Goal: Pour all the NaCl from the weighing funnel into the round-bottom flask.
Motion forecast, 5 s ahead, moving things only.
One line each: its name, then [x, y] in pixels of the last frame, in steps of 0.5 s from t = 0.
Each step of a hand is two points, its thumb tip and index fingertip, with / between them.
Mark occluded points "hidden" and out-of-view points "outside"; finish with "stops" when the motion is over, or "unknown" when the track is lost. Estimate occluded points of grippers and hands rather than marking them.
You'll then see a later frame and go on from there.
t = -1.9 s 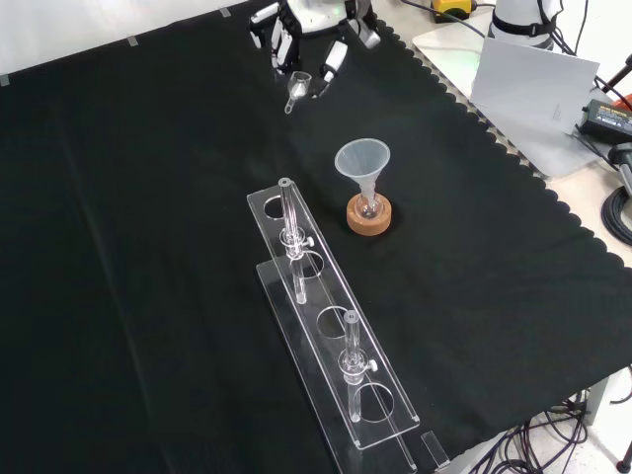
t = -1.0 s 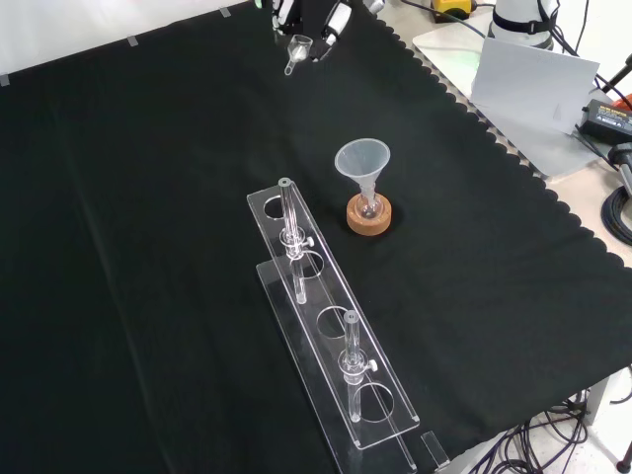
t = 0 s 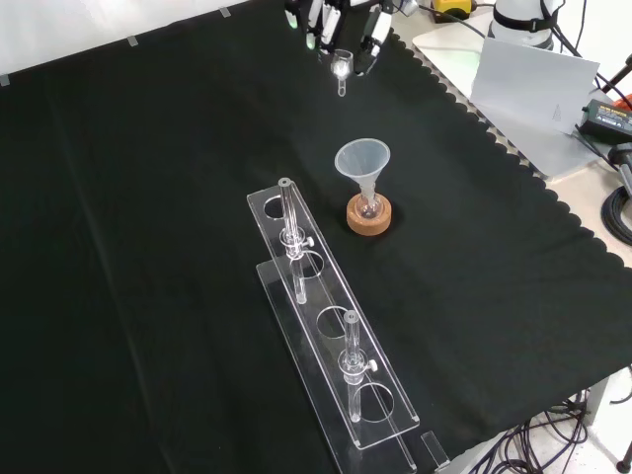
glass weighing funnel: [342, 68] [349, 80] [356, 91] [363, 103] [360, 104] [359, 105] [358, 109] stops
five-fingered robot hand: [359, 71]/[326, 59] [366, 81]/[333, 72] [373, 92]/[340, 84] [380, 102]/[347, 97] [377, 104]/[343, 99] [375, 104]/[342, 101] [374, 106]/[343, 105] [373, 108]/[344, 108] stops

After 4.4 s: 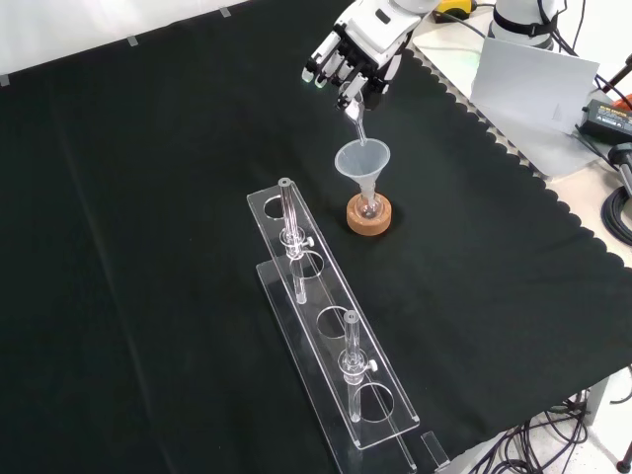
five-fingered robot hand: [369, 105]/[342, 107] [371, 105]/[345, 109] [373, 106]/[348, 112] [373, 106]/[350, 113] [369, 103]/[346, 112] [365, 101]/[341, 110] [364, 98]/[341, 108] [361, 94]/[339, 105] [355, 91]/[334, 102] stops

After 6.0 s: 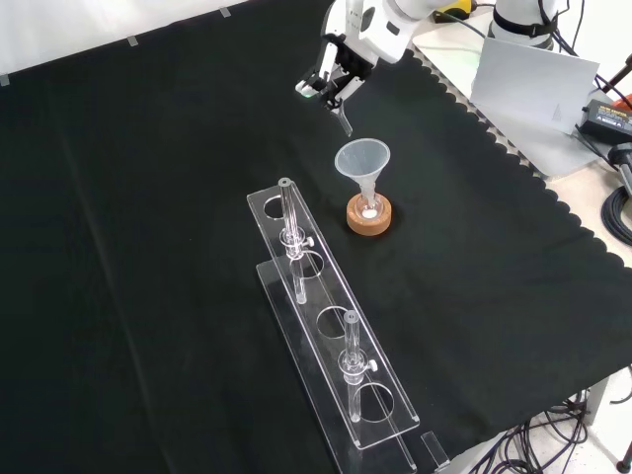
glass weighing funnel: [336, 108] [336, 110] [336, 112] [337, 115] [341, 115] [346, 116] [351, 118] [357, 121] [358, 121] [353, 118] [351, 116]
five-fingered robot hand: [345, 94]/[327, 108] [343, 95]/[328, 109] [343, 97]/[331, 112] [343, 99]/[334, 116] [345, 99]/[340, 116] [347, 100]/[347, 118] [352, 102]/[356, 121] [357, 104]/[365, 124] [357, 104]/[368, 126] [353, 102]/[361, 123] [351, 100]/[356, 119]

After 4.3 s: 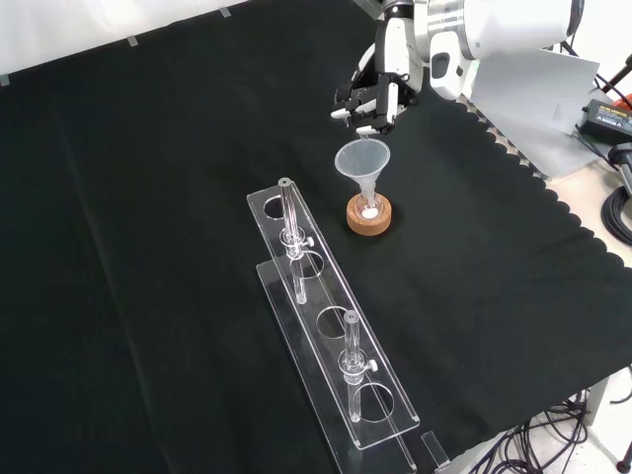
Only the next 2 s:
glass weighing funnel: [354, 119] [352, 117] [346, 112] [328, 99] [314, 88]
five-fingered robot hand: [354, 103]/[363, 124] [352, 101]/[358, 121] [348, 96]/[349, 114] [334, 85]/[324, 99] [323, 75]/[304, 86]

